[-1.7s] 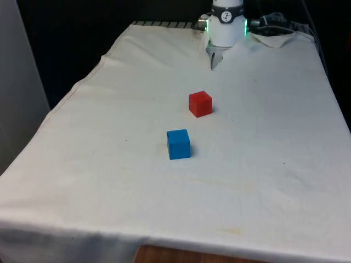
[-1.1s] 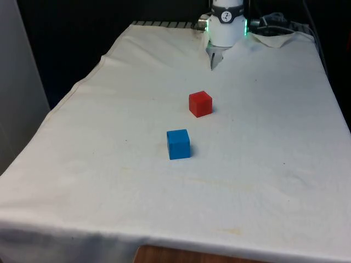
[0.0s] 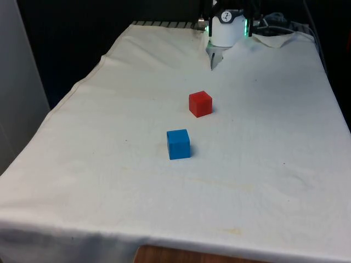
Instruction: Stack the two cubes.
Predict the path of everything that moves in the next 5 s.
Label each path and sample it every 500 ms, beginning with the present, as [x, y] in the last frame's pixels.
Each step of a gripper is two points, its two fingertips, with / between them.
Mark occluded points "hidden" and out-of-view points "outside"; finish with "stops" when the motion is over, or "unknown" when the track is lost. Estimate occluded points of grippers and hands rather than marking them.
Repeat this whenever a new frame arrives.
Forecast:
robot gripper: [210, 36]/[250, 36] [205, 43]/[244, 43] [199, 50]/[237, 50] [195, 59]/[232, 58] [192, 70]/[229, 69] [191, 76]/[226, 75] [190, 81]/[224, 79] [188, 85]/[221, 82] [186, 89]/[218, 84] [186, 95]/[217, 90] [186, 102]/[216, 96]

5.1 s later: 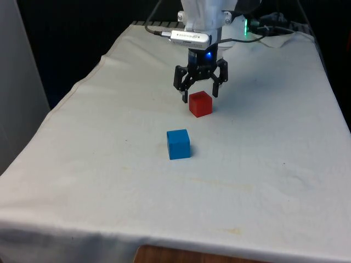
red cube: [201, 104] [201, 104] [199, 105] [198, 98] [198, 91] [196, 87] [195, 83] [193, 79] [192, 80] [190, 80] [189, 84]
robot gripper: [185, 102]/[216, 97] [184, 106]/[213, 100] [189, 108]/[207, 104] [188, 102]/[207, 97] [187, 96]/[207, 91] [185, 91]/[206, 87] [183, 88]/[205, 84] [181, 84]/[204, 81] [179, 84]/[203, 81] [178, 85]/[202, 82] [177, 89]/[201, 85]

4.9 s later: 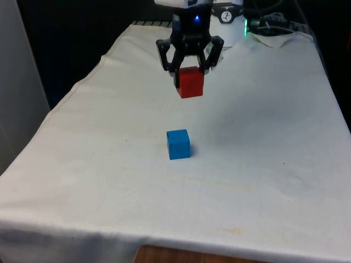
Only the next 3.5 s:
red cube: [190, 82] [187, 90] [185, 101] [181, 112] [177, 120] [174, 126] [174, 129] [173, 129]
robot gripper: [177, 87]/[202, 84] [175, 95]/[199, 92] [173, 106]/[197, 103] [168, 117]/[193, 114] [164, 125]/[188, 122] [161, 131]/[186, 127] [160, 134]/[186, 130] [156, 133]/[190, 129]

